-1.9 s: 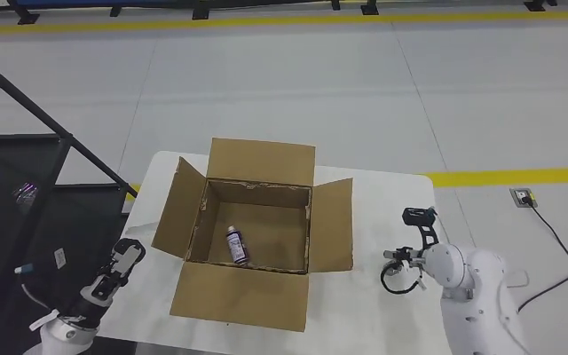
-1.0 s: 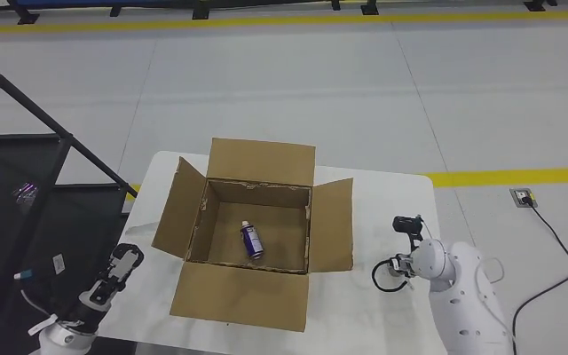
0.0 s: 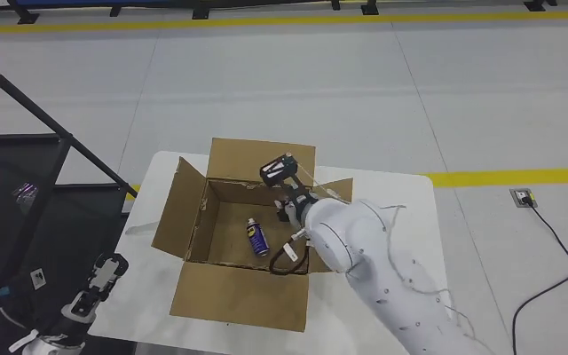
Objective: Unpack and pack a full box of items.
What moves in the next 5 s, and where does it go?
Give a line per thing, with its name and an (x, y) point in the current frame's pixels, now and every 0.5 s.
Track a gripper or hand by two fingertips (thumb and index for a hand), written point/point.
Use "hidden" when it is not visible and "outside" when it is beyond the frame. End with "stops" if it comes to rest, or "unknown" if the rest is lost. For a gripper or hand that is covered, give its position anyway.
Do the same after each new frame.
round metal part: (284, 212) hidden hidden hidden (283, 234) (283, 234) (283, 234) hidden hidden hidden hidden
robot's left gripper: (116, 255)/(112, 263) (112, 257)/(108, 265) (113, 254)/(110, 263) (116, 242)/(115, 254) (155, 227)/(170, 236) (192, 234)/(210, 246) (204, 238)/(224, 247) (203, 239)/(223, 244) (177, 237)/(189, 243) (171, 295)/(172, 312) (191, 310)/(188, 334)
robot's right gripper: (279, 201)/(289, 195) (281, 229)/(289, 223) (270, 234)/(287, 222) (252, 211)/(253, 210) (275, 205)/(276, 204) (364, 183)/(364, 183) (347, 203)/(347, 203) (287, 224)/(287, 224) (275, 228)/(275, 228) (268, 198)/(278, 195) (283, 152)/(322, 160)

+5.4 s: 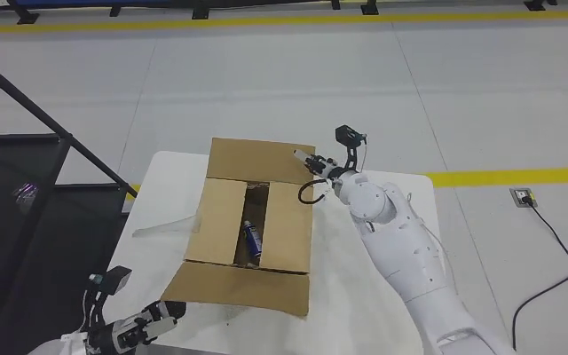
clear tape strip: (165, 227) (165, 227) (165, 227) (165, 227) (165, 227) (165, 227) (164, 229) (163, 230) (163, 229) (149, 222) (135, 206)
robot's left gripper: (183, 297)/(172, 324) (183, 276)/(165, 298) (191, 249)/(184, 258) (205, 243)/(209, 246) (208, 240)/(214, 242) (208, 238)/(219, 235) (163, 230)/(164, 224) (148, 245)/(144, 227) (176, 240)/(155, 213) (173, 215)/(152, 193) (159, 205)/(143, 192)
robot's right gripper: (293, 151)/(325, 166) (295, 146)/(308, 165) (307, 137)/(310, 151) (305, 170)/(312, 169) (289, 182)/(309, 189) (269, 195)/(293, 210) (275, 205)/(296, 221) stops

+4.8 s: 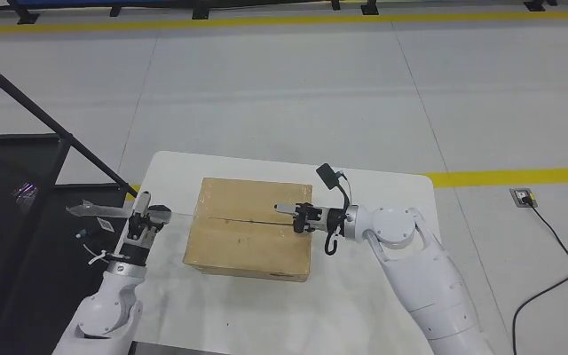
clear tape strip: (130, 213) (142, 196) (176, 189) (199, 200) (219, 214) (232, 223) (235, 221) stops
robot's left gripper: (162, 208)/(144, 193) (163, 200)/(154, 190) (187, 200)/(193, 193) (209, 203)/(226, 202) (214, 198)/(225, 197) (155, 199)/(151, 190) (155, 225)/(151, 211) (181, 232)/(179, 219) (184, 236)/(180, 223) (178, 238)/(167, 226) (175, 240)/(164, 227)
robot's right gripper: (275, 206)/(296, 221) (277, 207)/(298, 222) (293, 202)/(308, 216) (306, 207)/(318, 216) (301, 217)/(314, 218) (252, 221)/(276, 220) (249, 209)/(277, 216) (239, 207)/(266, 219) (217, 202)/(245, 217) (186, 204)/(218, 221) (175, 207)/(211, 222)

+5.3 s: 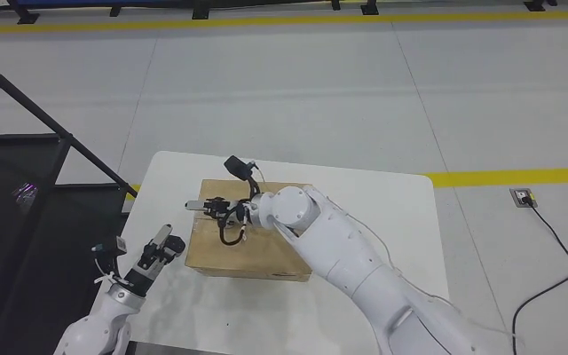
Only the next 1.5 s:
robot's right gripper: (186, 204)/(222, 216) (208, 207)/(244, 218) (241, 211)/(277, 225) (271, 202)/(301, 223)

